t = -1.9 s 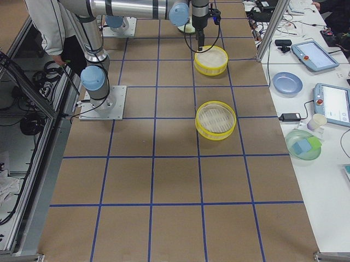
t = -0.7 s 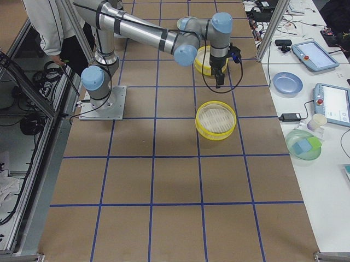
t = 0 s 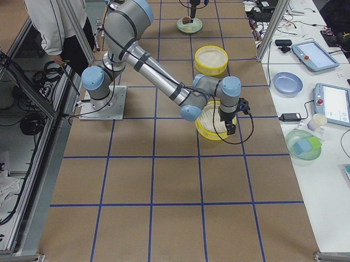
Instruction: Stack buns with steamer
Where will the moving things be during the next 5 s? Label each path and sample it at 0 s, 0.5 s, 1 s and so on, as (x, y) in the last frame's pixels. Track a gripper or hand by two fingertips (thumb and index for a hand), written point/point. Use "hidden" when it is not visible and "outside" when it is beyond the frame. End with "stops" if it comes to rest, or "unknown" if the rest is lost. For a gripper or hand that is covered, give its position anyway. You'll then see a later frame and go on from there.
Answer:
cream bun: (191, 26) (191, 26) (197, 24) (203, 22) (208, 20) (211, 33) (213, 49) (217, 58) (219, 60) stops
human hand: (63, 62)/(61, 67) (64, 61)/(62, 66) (64, 61)/(62, 66) (64, 62)/(62, 67) (64, 62)/(62, 67) (63, 62)/(61, 67) (63, 62)/(61, 67) (62, 62)/(61, 67) (62, 62)/(60, 67) (60, 63)/(59, 68) (56, 63)/(54, 68)
robot's left gripper: (191, 16)/(192, 21) (190, 24)/(190, 28) (189, 27)/(189, 29) (195, 20)/(195, 20) (209, 17)/(210, 17) (216, 31)/(216, 31) (213, 45)/(215, 46) (211, 43)/(218, 43) (210, 20)/(216, 24) (200, 4)/(205, 11) (191, 8)/(196, 14)
robot's right gripper: (222, 121)/(229, 134) (220, 129)/(225, 140) (219, 131)/(223, 140) (220, 134)/(221, 138) (220, 134)/(222, 137) (222, 129)/(223, 131) (221, 130)/(222, 132) (221, 130)/(222, 133) (220, 132)/(222, 135) stops

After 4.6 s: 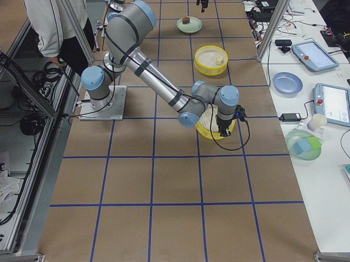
yellow steamer tray: (215, 120) (215, 118) (214, 116) (215, 92) (216, 61) (214, 52) stops
brown bun: (186, 20) (186, 20) (186, 20) hidden hidden hidden hidden (196, 6) stops
human hand: (60, 63)/(59, 68) (55, 63)/(53, 68) (50, 64)/(48, 68) outside outside outside outside outside outside outside outside
robot's left gripper: (198, 5)/(203, 11) (190, 9)/(195, 16) (189, 12)/(193, 19) (188, 14)/(192, 20) (187, 16)/(191, 22) (188, 18)/(190, 22) (192, 17)/(192, 17) (197, 11)/(197, 11) (199, 7)/(199, 7) (199, 4)/(199, 5) (199, 3)/(199, 3)
robot's right gripper: (220, 132)/(222, 136) (220, 134)/(221, 136) (220, 132)/(221, 133) (221, 105)/(222, 106) (218, 69)/(218, 70) (214, 60)/(214, 61) (213, 60)/(213, 61) (212, 62)/(212, 63) stops

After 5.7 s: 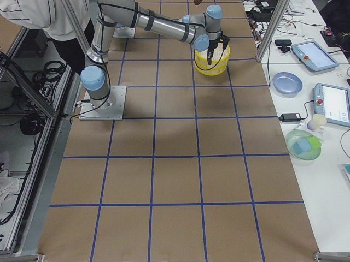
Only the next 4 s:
brown bun: (197, 1) hidden hidden hidden (211, 25) (211, 33) (211, 41) (212, 44) (212, 44)
human hand: outside outside outside outside (2, 11)/(12, 20) (2, 14)/(7, 22) (2, 17)/(2, 23) (5, 15)/(5, 20) (9, 9)/(12, 13)
robot's left gripper: outside outside outside (210, 5)/(211, 5) (214, 24)/(215, 24) (211, 32)/(217, 33) (208, 18)/(215, 21) outside/(209, 4) outside
robot's right gripper: (210, 63)/(210, 64) (210, 60)/(208, 65) (212, 51)/(210, 60) (203, 33)/(204, 44) (197, 33)/(201, 45) (196, 32)/(199, 43) stops

